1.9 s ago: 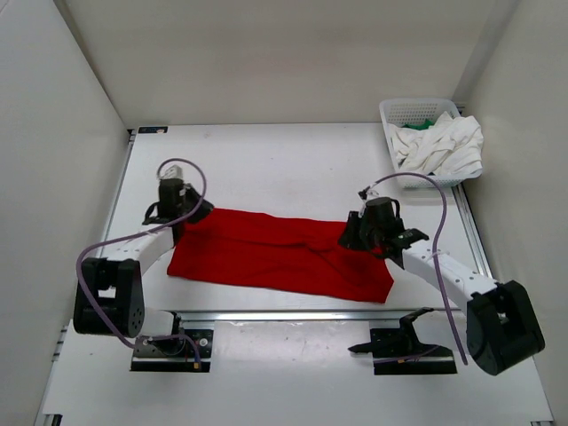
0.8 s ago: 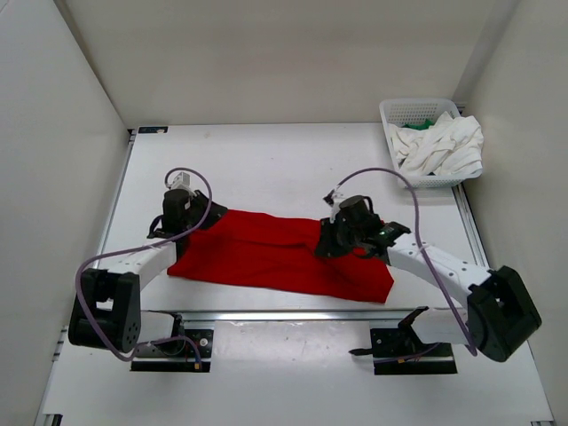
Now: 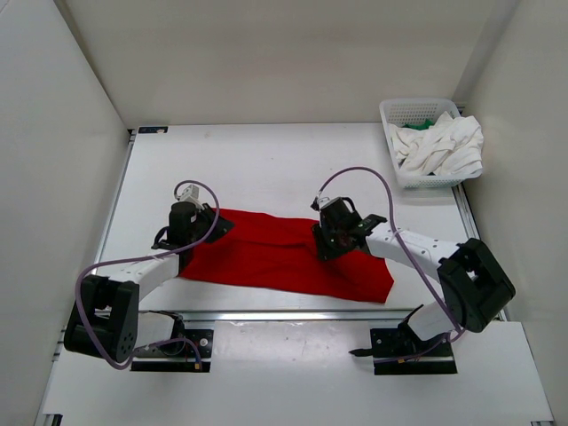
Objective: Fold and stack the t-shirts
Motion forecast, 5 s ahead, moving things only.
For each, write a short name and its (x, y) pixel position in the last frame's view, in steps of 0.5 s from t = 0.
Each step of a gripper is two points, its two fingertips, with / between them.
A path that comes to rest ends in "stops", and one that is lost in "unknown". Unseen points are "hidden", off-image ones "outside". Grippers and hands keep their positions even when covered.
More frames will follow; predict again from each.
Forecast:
robot's left gripper: (232, 224)/(233, 223) (233, 223)/(233, 222) (233, 221)/(233, 221) (238, 219)/(239, 219) (252, 226)/(252, 226) (228, 224)/(228, 224) (238, 222)/(238, 222) (245, 229)/(245, 229) (246, 235)/(246, 235) stops
robot's right gripper: (318, 258)/(326, 255) (312, 257)/(314, 256) (303, 268)/(305, 267) (310, 257)/(312, 257) (321, 278)/(324, 278) (346, 281)/(348, 281) (334, 267)/(337, 267) (316, 275)/(321, 274) (305, 269)/(311, 267) (309, 271)/(314, 270) (312, 262)/(318, 261)

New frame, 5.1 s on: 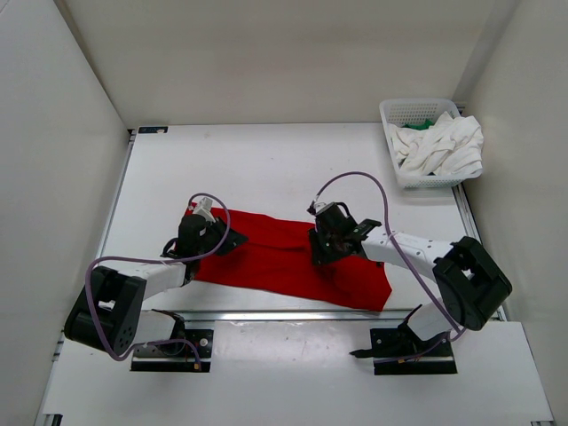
red t-shirt: (282, 258) (282, 259) (281, 260) (281, 262) (280, 263) (280, 264) (281, 258) (282, 251) (282, 251) (282, 251) (281, 245)
robot's left gripper: (247, 238)/(247, 238) (247, 237)/(247, 237) (247, 237)/(247, 237) (247, 237)/(247, 237) (247, 234)/(247, 234) (240, 230)/(240, 229) (228, 232)/(228, 232) (229, 233)/(230, 232) (239, 238)/(239, 238) (238, 241)/(238, 240) (248, 232)/(249, 232)
robot's right gripper: (312, 262)/(318, 260) (310, 269)/(318, 266) (311, 270)/(314, 269) (299, 278)/(302, 277) (306, 263)/(310, 262) (370, 252)/(378, 256) (366, 245)/(368, 247) (364, 215)/(372, 219) (323, 260)/(325, 259) (323, 263)/(326, 263) (336, 240)/(338, 240)

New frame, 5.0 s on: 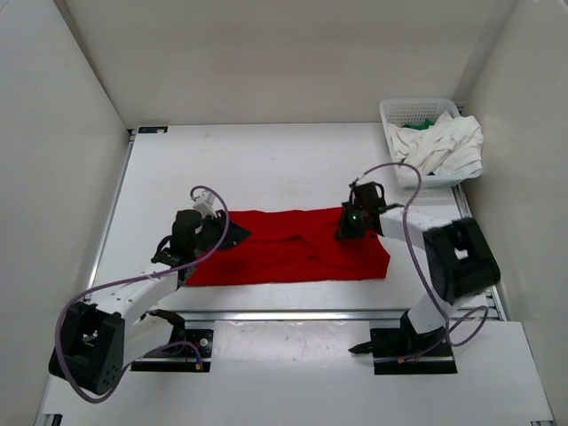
red t-shirt: (281, 246) (254, 216) (254, 216) (254, 216) (269, 220) (296, 222) (300, 222) (301, 223) (301, 227) (306, 209) (309, 199)
robot's left gripper: (248, 232)/(249, 232) (245, 242)/(245, 242) (240, 236)/(240, 236) (230, 223)/(230, 223) (235, 228)/(235, 228) (244, 265)/(252, 265) (243, 285)/(252, 286) (244, 291)/(255, 292) (248, 298)/(248, 298) (265, 237)/(265, 237) (275, 191)/(275, 191)
robot's right gripper: (334, 236)/(336, 237) (288, 162)/(290, 162) (290, 198)/(295, 197) (259, 247)/(270, 246) (287, 242)/(289, 242) (331, 240)/(340, 242) (322, 294)/(330, 295) (325, 302)/(331, 304) (323, 311)/(325, 312) (340, 248)/(342, 249) (345, 214)/(347, 215)

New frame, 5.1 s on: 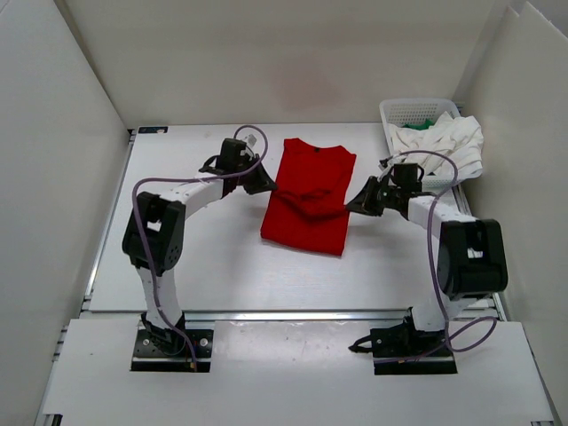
red t-shirt: (310, 197) (310, 196) (310, 196) (308, 201) (306, 205) (304, 207) (303, 208) (303, 208) (303, 208) (296, 239) (296, 210)
robot's left gripper: (276, 187)/(276, 187) (261, 190)/(268, 186) (284, 220)/(289, 219) (275, 250)/(279, 248) (285, 211)/(288, 209) (268, 210)/(271, 207) (255, 212)/(263, 207) (251, 250)/(263, 247) (262, 253)/(262, 253) (253, 287)/(253, 287) (257, 189)/(257, 189)
robot's right gripper: (345, 207)/(347, 208) (345, 200)/(349, 203) (324, 202)/(326, 203) (295, 205)/(296, 205) (300, 200)/(302, 200) (333, 245)/(335, 246) (335, 237)/(340, 239) (335, 258)/(342, 261) (337, 260)/(338, 261) (330, 299)/(332, 299) (332, 184)/(334, 185)

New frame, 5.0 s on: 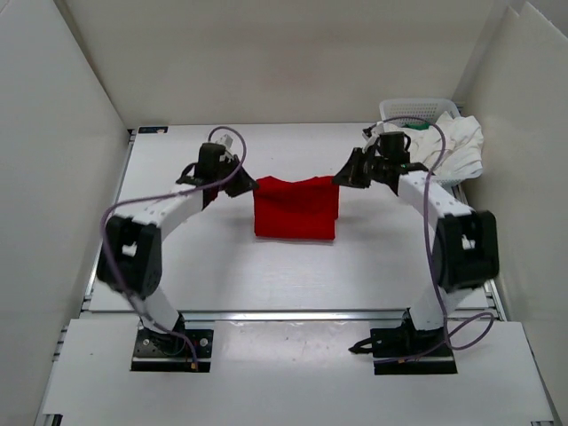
red t-shirt: (296, 209) (295, 203) (295, 203) (289, 199) (286, 197) (286, 197) (291, 197) (287, 193) (207, 173) (167, 160) (160, 157)
robot's left gripper: (258, 186)/(258, 186) (242, 181)/(249, 174) (290, 183)/(293, 181) (266, 178)/(270, 174) (265, 190)/(269, 186) (255, 225)/(262, 218) (233, 211)/(248, 202) (265, 192)/(265, 192) (165, 187)/(165, 187) (159, 174)/(159, 174) (147, 182)/(147, 178)
robot's right gripper: (332, 181)/(333, 182) (327, 173)/(336, 178) (312, 212)/(314, 213) (318, 238)/(320, 239) (310, 195)/(312, 195) (317, 209)/(319, 210) (318, 210)/(323, 212) (320, 224)/(325, 226) (314, 237)/(319, 238) (315, 235)/(320, 236) (315, 243)/(320, 244)

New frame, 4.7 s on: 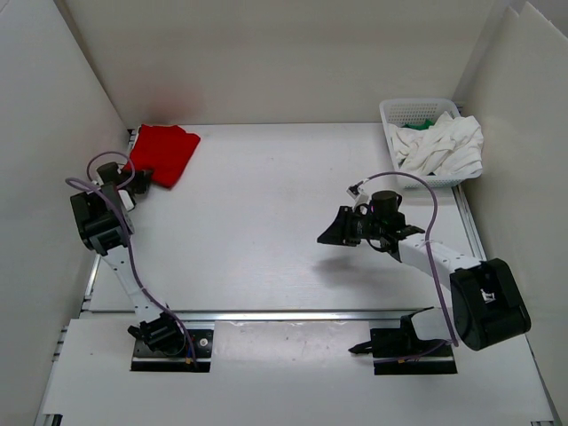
white t-shirt: (438, 147) (438, 147) (438, 147) (438, 147) (438, 147) (413, 138) (350, 115) (323, 162) (303, 225) (296, 247) (297, 246)
robot's left gripper: (151, 173)/(151, 173) (141, 184)/(140, 164) (169, 176)/(175, 159) (273, 227)/(280, 227) (264, 250)/(272, 251) (272, 249)/(281, 250) (257, 228)/(264, 226) (225, 219)/(234, 214) (228, 231)/(243, 225) (230, 279)/(246, 279) (246, 287)/(246, 287)
robot's right gripper: (317, 239)/(321, 240) (314, 243)/(323, 244) (335, 203)/(336, 204) (421, 139)/(434, 145) (427, 148)/(439, 151) (433, 127)/(436, 128) (370, 66)/(375, 65) (337, 173)/(339, 174) (338, 178)/(350, 183) (332, 258)/(339, 258) (346, 272)/(359, 273)

